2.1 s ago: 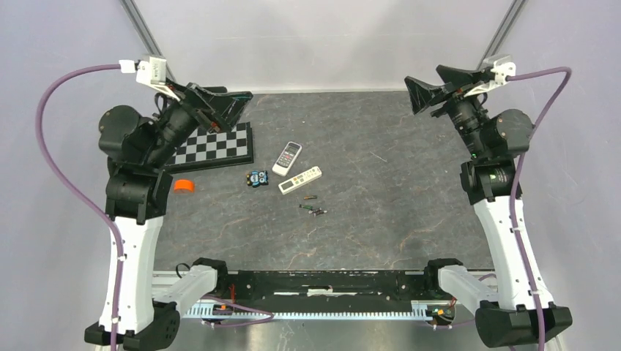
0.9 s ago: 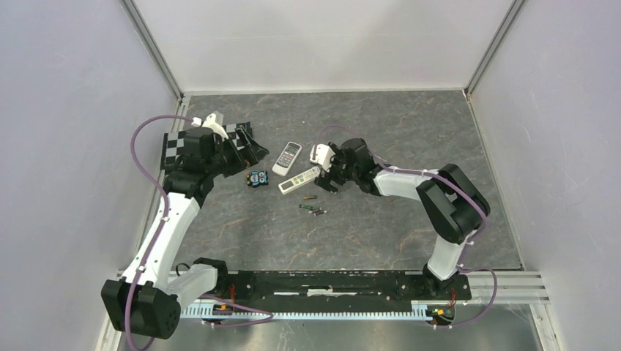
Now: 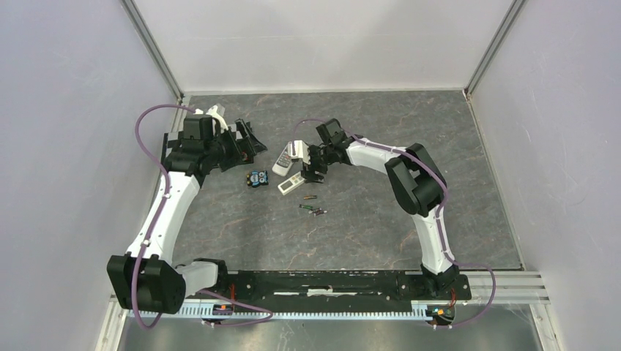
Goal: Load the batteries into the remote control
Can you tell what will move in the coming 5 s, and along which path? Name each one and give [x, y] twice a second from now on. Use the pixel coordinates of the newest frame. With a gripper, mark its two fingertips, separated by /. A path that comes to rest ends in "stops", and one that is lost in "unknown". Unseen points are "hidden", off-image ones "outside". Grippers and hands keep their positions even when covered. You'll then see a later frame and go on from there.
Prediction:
long white remote control: [300, 180] [298, 179] [316, 177] [317, 179] [307, 179] [302, 181] [301, 180] [299, 182] [297, 181] [295, 181] [293, 166]
robot's left gripper: [244, 159]/[265, 148] [243, 160]/[265, 149] [251, 166]/[269, 156] [267, 174]/[282, 161] [284, 177]/[296, 165] [296, 176]/[298, 173] [295, 178]/[297, 174] [294, 181]/[295, 176] [291, 181]/[292, 176] [290, 182]/[291, 177] [285, 189]/[292, 162]
robot's right gripper: [305, 182]/[304, 164] [307, 181]/[305, 173] [328, 183]/[327, 174] [325, 195]/[327, 188] [308, 184]/[311, 178] [303, 183]/[306, 177] [303, 188]/[313, 168] [310, 199]/[318, 170] [311, 193]/[316, 176] [307, 187]/[310, 176] [304, 181]/[306, 177]

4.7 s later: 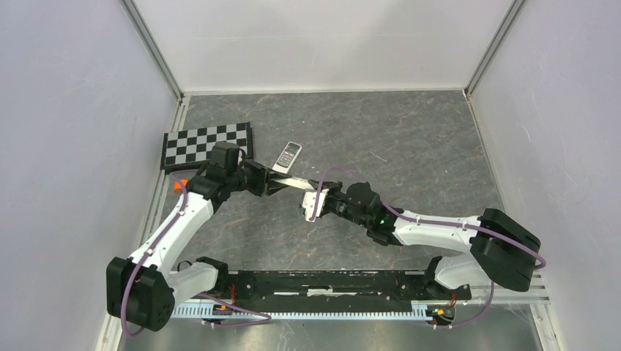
long white remote control: [294, 181] [292, 153] [290, 131] [287, 119] [287, 125] [287, 124] [287, 120] [286, 116] [289, 118] [294, 123] [291, 119]
white battery cover: hidden [306, 162] [304, 143] [302, 134] [302, 139] [302, 138] [302, 132] [302, 127] [305, 128] [309, 134] [317, 135]
robot's left gripper: [289, 183]/[290, 177] [278, 170]/[288, 148] [283, 132]/[291, 125] [286, 122]/[289, 117] [288, 116]/[288, 113] [288, 114]/[288, 113] [287, 110]/[287, 108] stops
robot's right gripper: [306, 185]/[308, 181] [307, 165]/[310, 161] [312, 142]/[314, 141] [304, 135]/[305, 135] [303, 141]/[303, 141] [305, 139]/[311, 136] [308, 123]/[315, 125] [301, 121]/[302, 122] [306, 123]/[307, 124] [310, 128]/[310, 129] [316, 128]/[318, 129]

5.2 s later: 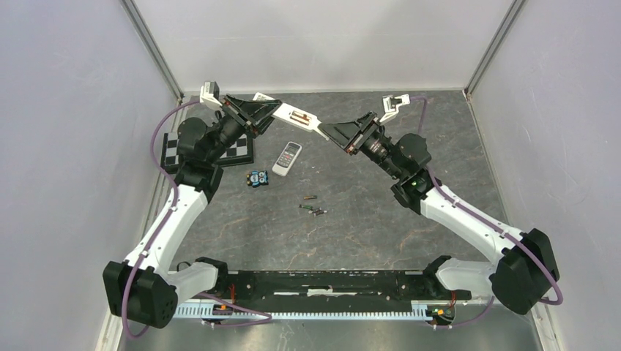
long white remote control: [287, 112] [286, 123] [286, 139] [288, 154] [291, 157] [293, 159] [292, 157] [292, 146] [290, 143] [281, 145] [264, 150]
white battery cover: [323, 134] [319, 136] [331, 161] [351, 197] [352, 206] stops
robot's left gripper: [282, 105]/[281, 101] [282, 113]/[283, 110] [281, 130]/[284, 129] [287, 147]/[290, 147] [290, 149]/[292, 150] [296, 150]/[298, 153] [298, 149]/[298, 152] [295, 133]/[295, 138] [296, 131]/[297, 132] [277, 130]/[280, 130] [262, 138]/[266, 136]
robot's right gripper: [320, 125]/[321, 126] [316, 130]/[316, 130] [338, 152]/[338, 152] [352, 200]/[352, 200] [352, 189]/[367, 190] [320, 179]/[326, 160] [301, 181]/[302, 172] [297, 168]/[297, 166] [295, 170]/[295, 168] [312, 163]/[322, 147] [330, 174]/[345, 162]

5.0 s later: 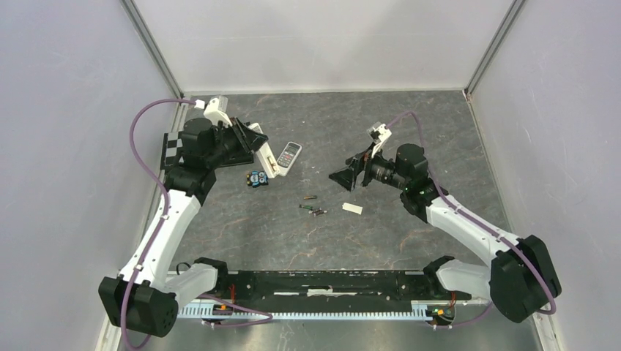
long white remote control: [264, 150] [259, 151] [255, 152] [253, 154] [260, 155] [267, 156] [279, 153] [300, 144] [301, 136] stops
small dark battery: [310, 198] [310, 198] [310, 198] [310, 198] [314, 189] [317, 180] [317, 169] [311, 155] [308, 147] stops
robot's left gripper: [262, 138]/[266, 136] [257, 138]/[261, 137] [250, 139]/[255, 137] [249, 141]/[253, 140] [248, 141]/[253, 140] [255, 143]/[259, 142] [281, 144]/[284, 143] [301, 129]/[303, 128] [303, 122]/[304, 121] stops
robot's right gripper: [330, 174]/[345, 161] [332, 188]/[350, 179] [314, 194]/[321, 184] [308, 197]/[312, 190] [309, 193]/[309, 193] [317, 189]/[317, 189] [317, 167]/[317, 167] [313, 151]/[313, 151] [309, 145]/[309, 145] stops

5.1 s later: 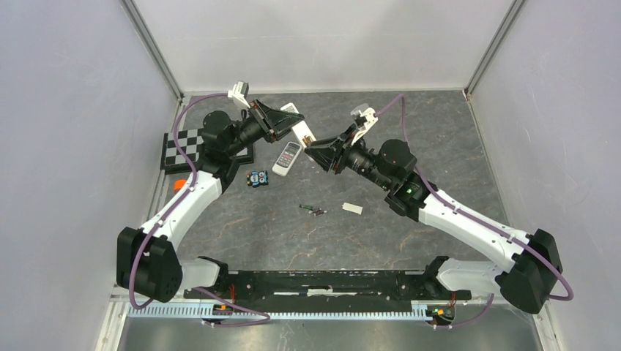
robot's right gripper: [307, 147]/[312, 142] [309, 140]/[328, 132] [322, 135]/[333, 146] [305, 131]/[312, 142] [300, 129]/[304, 137] [295, 133]/[296, 137] [294, 131]/[295, 137] [302, 144]/[303, 146] [305, 142]/[307, 145] [302, 140]/[304, 141] [301, 138]/[303, 137]

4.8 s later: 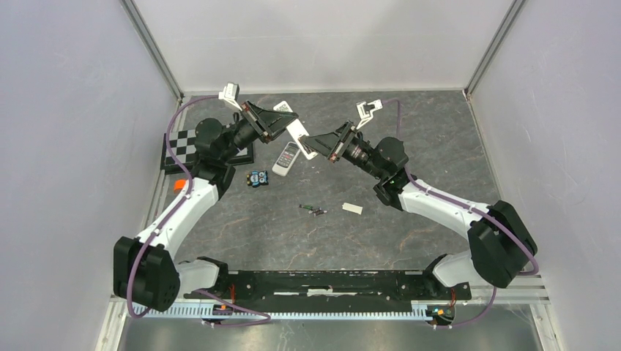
long white remote control: [295, 130] [293, 134] [268, 147] [264, 148] [268, 148] [270, 148] [270, 147] [269, 147] [265, 147] [276, 160] [294, 177]
small dark battery: [306, 145] [303, 148] [277, 161] [272, 163] [275, 164] [276, 163] [276, 162] [276, 161] [273, 162] [284, 174] [303, 190]
small dark battery: [320, 212] [320, 212] [320, 212] [320, 212] hidden hidden hidden hidden hidden hidden [312, 170]
robot's left gripper: [297, 116]/[297, 114] [294, 118]/[296, 116] [268, 133]/[271, 132] [259, 134]/[263, 133] [273, 134]/[275, 135] [273, 134]/[275, 135] [273, 135]/[276, 135] [272, 132]/[274, 133] [268, 129]/[271, 130] [272, 146]/[275, 145] [292, 160]/[293, 158]
robot's right gripper: [301, 140]/[302, 140] [316, 130]/[320, 127] [314, 179]/[322, 170] [312, 206]/[319, 196] [317, 214]/[325, 200] [318, 219]/[324, 206] [322, 217]/[324, 212] [321, 216]/[321, 213] [329, 215]/[329, 215] [329, 200]/[329, 200] [313, 171]/[313, 171]

